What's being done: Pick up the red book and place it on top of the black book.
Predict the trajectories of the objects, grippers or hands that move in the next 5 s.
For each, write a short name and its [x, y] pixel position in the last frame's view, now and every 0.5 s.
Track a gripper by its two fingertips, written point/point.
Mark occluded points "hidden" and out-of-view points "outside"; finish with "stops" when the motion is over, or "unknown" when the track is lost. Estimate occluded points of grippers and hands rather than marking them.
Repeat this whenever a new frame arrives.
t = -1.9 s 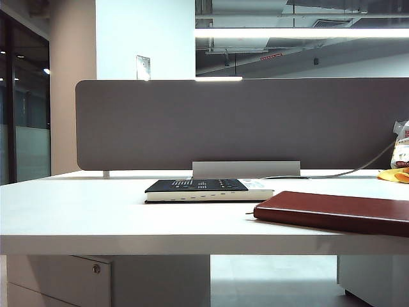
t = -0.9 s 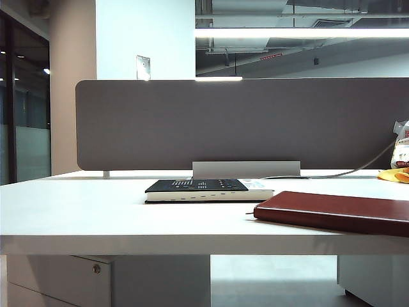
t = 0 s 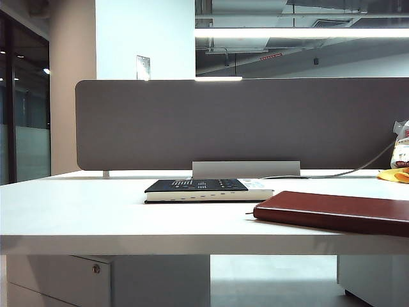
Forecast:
robot's left gripper: outside outside outside outside outside [35, 49]/[35, 49] [48, 33]/[48, 33] stops

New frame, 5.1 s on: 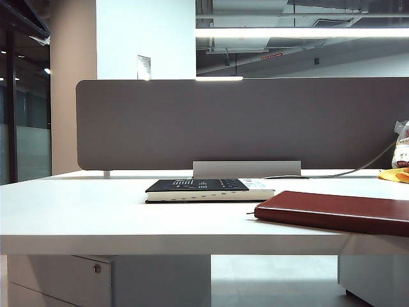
red leather book: [346, 212] [346, 212] [346, 212] [346, 212] [346, 211] [336, 207] [331, 200] [318, 182] [306, 166] [277, 137] [258, 127]
robot's left gripper: [46, 35]/[47, 35] [46, 35]/[47, 35] [45, 38]/[45, 38] [44, 39]/[44, 39] [44, 39]/[44, 39] [44, 39]/[44, 39] [44, 39]/[44, 39] [44, 39]/[44, 39] [44, 39]/[44, 39] [46, 46]/[46, 46] [56, 69]/[56, 69]
robot's right gripper: outside outside outside outside outside [407, 212]/outside [399, 197]/[403, 206] [383, 164]/[386, 173] [372, 142]/[374, 151] [343, 111]/[344, 120] [325, 104]/[326, 112]

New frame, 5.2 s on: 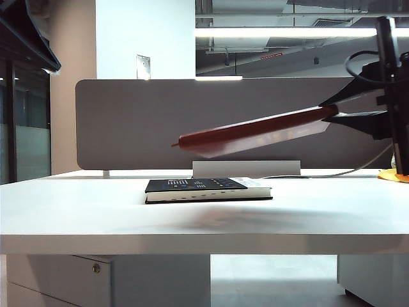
red leather book: [257, 132] [243, 134] [229, 135] [213, 141] [205, 147] [199, 156] [201, 165] [204, 168] [205, 165] [204, 162] [205, 169]
robot's left gripper: [57, 67]/[57, 67] [62, 73]/[62, 73] [69, 85]/[69, 85] [85, 90]/[85, 90] [87, 87]/[87, 87] [88, 86]/[88, 86] [88, 86]/[88, 86] [94, 86]/[94, 86] stops
robot's right gripper: [322, 108]/[323, 116] [299, 106]/[300, 114] [288, 113]/[289, 120] [267, 119]/[269, 125] [256, 125]/[257, 132] [248, 138]/[249, 144] [248, 151]/[250, 157] [249, 156]/[250, 161] [249, 147]/[256, 172] [242, 137]/[249, 160] [250, 151]/[253, 160]

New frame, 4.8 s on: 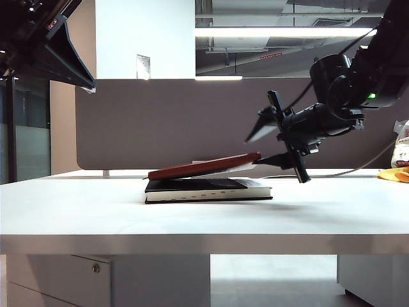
red leather book: [204, 166] [206, 173] [208, 176] stops
robot's left gripper: [93, 86]/[93, 86] [92, 88]/[92, 88] [92, 89]/[92, 89] [92, 89]/[92, 89] [91, 85]/[91, 85] [72, 69]/[72, 69] [71, 70]/[71, 70] [63, 36]/[63, 36] [36, 74]/[36, 74] [27, 51]/[27, 51] [8, 101]/[8, 101]
robot's right gripper: [247, 145]/[253, 161] [251, 161]/[256, 170] [254, 155]/[265, 175] [262, 131]/[265, 140] [274, 126]/[274, 127] [305, 112]/[306, 113] [310, 113]/[311, 114] [309, 114]/[309, 114] [331, 97]/[331, 98] [356, 99]/[357, 99] [371, 78]/[372, 78]

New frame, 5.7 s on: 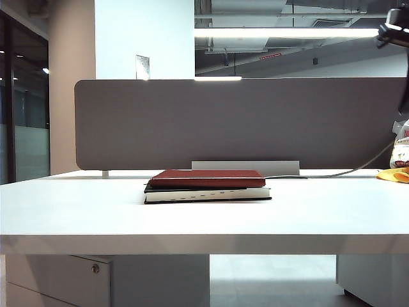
robot's right gripper: [402, 110]/[402, 110] outside outside outside outside outside outside outside outside outside outside

